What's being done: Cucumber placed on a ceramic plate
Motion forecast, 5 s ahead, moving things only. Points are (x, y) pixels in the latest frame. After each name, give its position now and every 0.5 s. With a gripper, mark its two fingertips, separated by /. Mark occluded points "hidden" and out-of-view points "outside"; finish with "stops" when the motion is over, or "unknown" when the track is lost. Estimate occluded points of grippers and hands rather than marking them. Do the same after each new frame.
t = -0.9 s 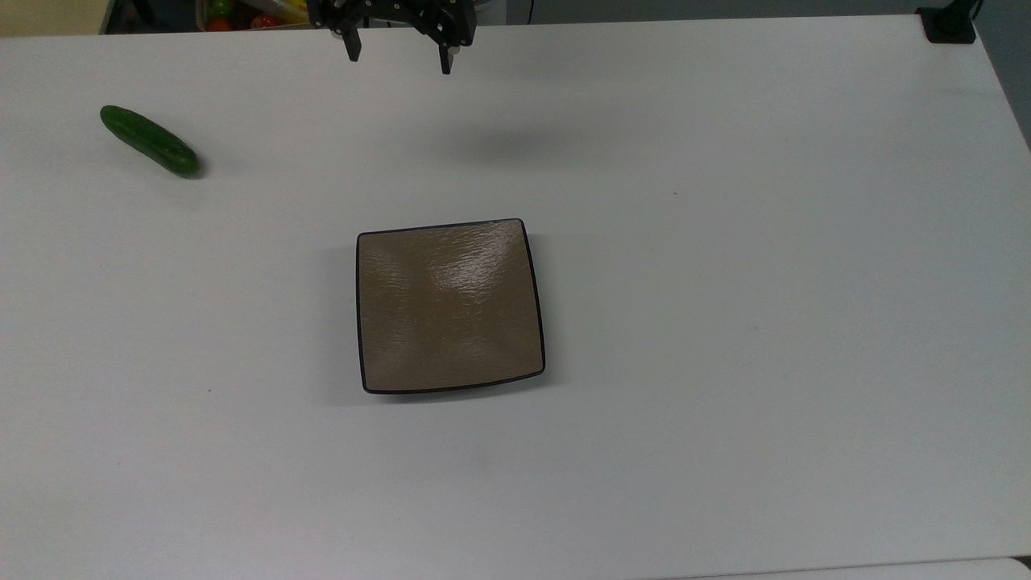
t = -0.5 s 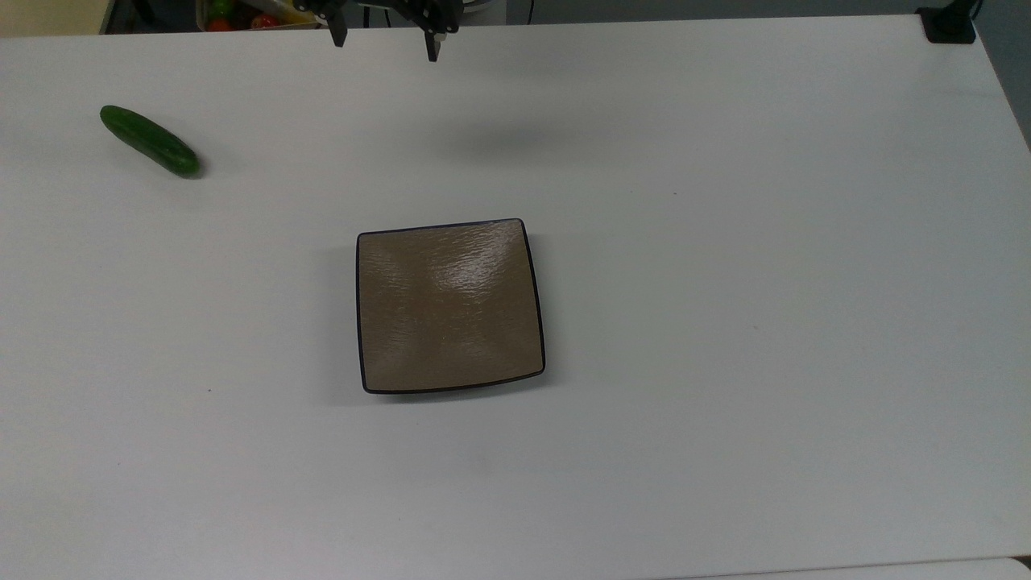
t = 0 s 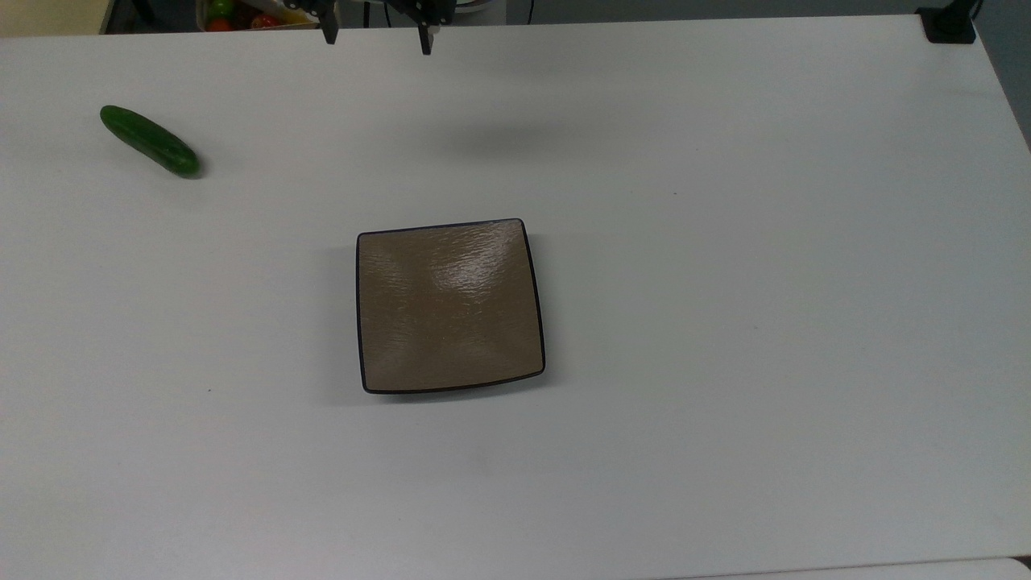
green cucumber: (150, 140) (150, 140) (150, 140) (150, 140) (150, 140) (150, 140) (151, 142) (145, 147) (268, 163) (356, 200) (429, 257)
gripper: (336, 36)/(423, 45) outside (139, 17)/outside (83, 54)/(150, 21) (94, 126)/(148, 89) (124, 152)/(177, 118) (139, 154)/(164, 139) (132, 161)/(161, 148) (253, 175)/(285, 163) (354, 197)/(387, 192) (411, 272)/(444, 279)

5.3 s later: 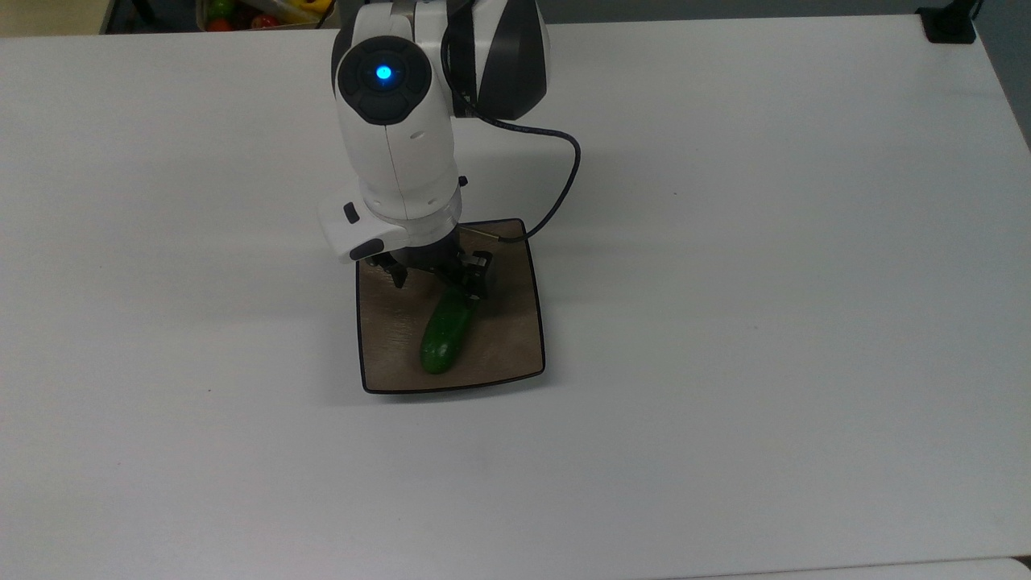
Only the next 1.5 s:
gripper: (404, 283)/(465, 301) (389, 257)/(462, 280) (396, 111)/(476, 132) (386, 79)/(467, 93)

